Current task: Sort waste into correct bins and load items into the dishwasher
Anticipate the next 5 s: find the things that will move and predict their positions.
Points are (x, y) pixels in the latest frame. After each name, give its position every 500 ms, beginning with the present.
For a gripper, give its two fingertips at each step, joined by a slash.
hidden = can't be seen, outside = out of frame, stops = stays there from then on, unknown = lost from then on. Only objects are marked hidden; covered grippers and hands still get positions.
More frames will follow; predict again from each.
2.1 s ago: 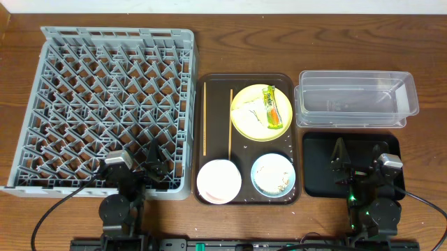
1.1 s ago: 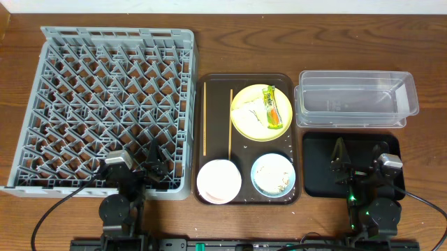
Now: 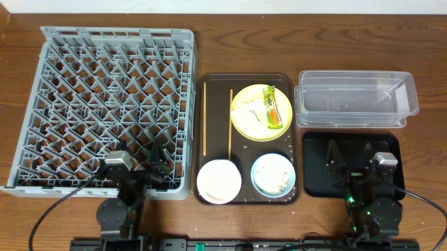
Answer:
crumpled white napkin: (249, 114) (249, 114) (249, 114) (251, 110) (261, 89) (271, 69) (317, 91) hidden (325, 102) stops
green and orange snack wrapper: (272, 107) (272, 107) (272, 107) (272, 107) (272, 107) (272, 107) (272, 107) (272, 108) (278, 107) (320, 101) (337, 101)
robot's left gripper: (125, 140)/(157, 138) (128, 126)/(161, 119) (140, 126)/(173, 115) (157, 135)/(190, 130) (157, 140)/(190, 135) stops
robot's right gripper: (331, 141)/(364, 145) (329, 133)/(365, 137) (305, 97)/(335, 100) (247, 109)/(271, 104) (245, 116)/(256, 114) (280, 81)/(280, 81) (312, 86)/(329, 90) (257, 97)/(276, 94) (270, 108)/(270, 108) (333, 85)/(333, 85) (314, 88)/(327, 92)

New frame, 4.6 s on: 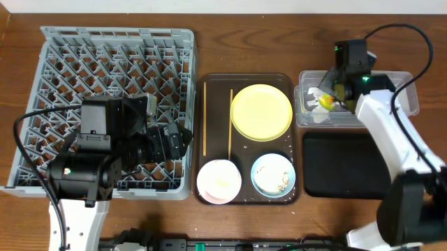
green and orange snack wrapper: (330, 100) (338, 101) (346, 102) (351, 103) stops
light blue bowl: (273, 175) (273, 175) (273, 175) (274, 175) (279, 167) (283, 161) (293, 161) (309, 160) (325, 159) (340, 153) (347, 145)
rice and food scraps: (272, 178) (272, 178) (272, 178) (273, 178) (278, 170) (282, 165) hidden hidden hidden hidden (349, 172)
robot's right gripper: (335, 83)/(342, 87) (297, 99)/(310, 101) (251, 166)/(265, 164) (246, 167)/(259, 165) (262, 166)/(264, 166) (263, 165)/(266, 165) (266, 163)/(266, 163) (297, 148)/(297, 148) (320, 157)/(320, 157) (338, 149)/(338, 149) (344, 142)/(344, 142)

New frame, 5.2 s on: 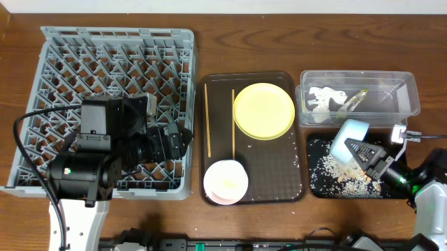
light blue bowl: (349, 142) (346, 147) (344, 148) (328, 150) (286, 165) (284, 168) stops
white cup: (226, 180) (226, 180) (226, 180) (226, 180) (226, 180) (226, 180) (228, 177) (231, 163) (232, 118) (224, 114) (224, 120)
robot's left gripper: (156, 140)/(190, 135) (156, 140)/(190, 135) (156, 140)/(190, 135) (156, 140)/(190, 135) (156, 140)/(190, 135) (156, 140)/(190, 135) (153, 138)/(186, 132) (153, 128)/(184, 120) (196, 117)/(205, 119) (205, 123)/(209, 127) (211, 128)/(213, 133)
robot's right gripper: (347, 141)/(347, 141) (346, 144)/(346, 144) (343, 145)/(343, 145) (320, 150)/(320, 150) (267, 169)/(267, 169) (242, 160)/(256, 154) (235, 170)/(240, 167) (248, 150)/(248, 150) (248, 107)/(248, 107) (234, 99)/(234, 99) (235, 101)/(235, 101)

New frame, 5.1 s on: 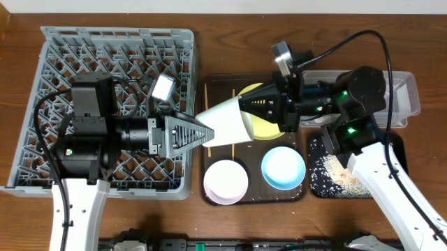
white cup: (224, 122) (216, 123) (213, 122) (211, 122) (143, 136) (101, 158) (81, 162) (84, 162) (88, 172) stops
robot's left gripper: (211, 128)/(213, 134) (211, 128)/(213, 133) (211, 128)/(213, 133) (201, 128)/(211, 126) (135, 147)/(155, 133) (86, 169)/(107, 149) (77, 175)/(89, 151) (80, 176)/(94, 142) (74, 174)/(89, 144) (155, 145)/(185, 144) (181, 134)/(210, 139)
robot's right gripper: (236, 103)/(236, 103) (220, 107)/(220, 107) (217, 106)/(217, 105) (232, 98)/(233, 92) (241, 123)/(255, 123) (236, 139)/(252, 135) (237, 141)/(253, 136) (238, 141)/(254, 137) (239, 141)/(255, 137) (241, 145)/(259, 141) (254, 137)/(272, 137)

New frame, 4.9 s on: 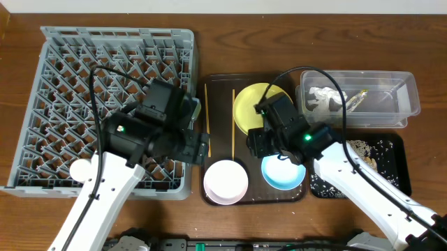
wooden chopstick: (233, 125) (233, 125) (233, 125) (233, 125) (215, 116) (196, 106) (184, 109) hidden (177, 117) stops
robot's left gripper: (176, 142)/(207, 148) (213, 123)/(234, 128) (221, 136)/(234, 139) (226, 139)/(236, 141) (218, 143)/(220, 143) (209, 123)/(211, 123) (172, 116)/(176, 116) (196, 112)/(209, 112) (206, 122)/(218, 123) (207, 126)/(218, 126) (209, 127)/(218, 127)
robot's right gripper: (249, 141)/(266, 139) (265, 130)/(288, 133) (267, 133)/(293, 138) stops

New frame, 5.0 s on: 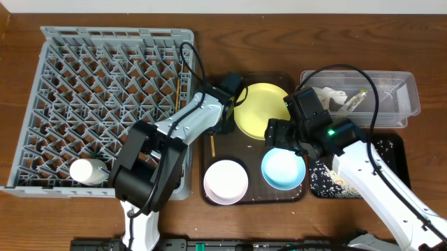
pale pink bowl: (226, 183) (226, 183) (226, 183) (226, 183) (226, 183) (228, 183) (233, 182) (238, 182) (216, 144) (136, 108) (108, 99)
wooden chopstick: (177, 117) (177, 117) (177, 117) hidden hidden (182, 135) stops
wooden chopstick: (210, 120) (207, 127) (186, 98) (180, 117) stops
robot's left gripper: (209, 127)/(218, 127) (206, 136)/(208, 136) (183, 111)/(185, 111) (173, 127)/(185, 128) (201, 143)/(216, 143) (196, 167)/(209, 168) (207, 180)/(218, 181) (219, 184)/(221, 184) (191, 146)/(192, 146) (118, 105)/(119, 105) (98, 100)/(98, 100)
robot's right gripper: (267, 134)/(294, 139) (266, 134)/(294, 139) (266, 134)/(294, 139) (266, 134)/(294, 139) (266, 134)/(295, 139) (266, 133)/(294, 138) (266, 133)/(294, 138) (273, 130)/(301, 136) (305, 115)/(332, 128) (316, 113)/(344, 128) (316, 114)/(344, 129)

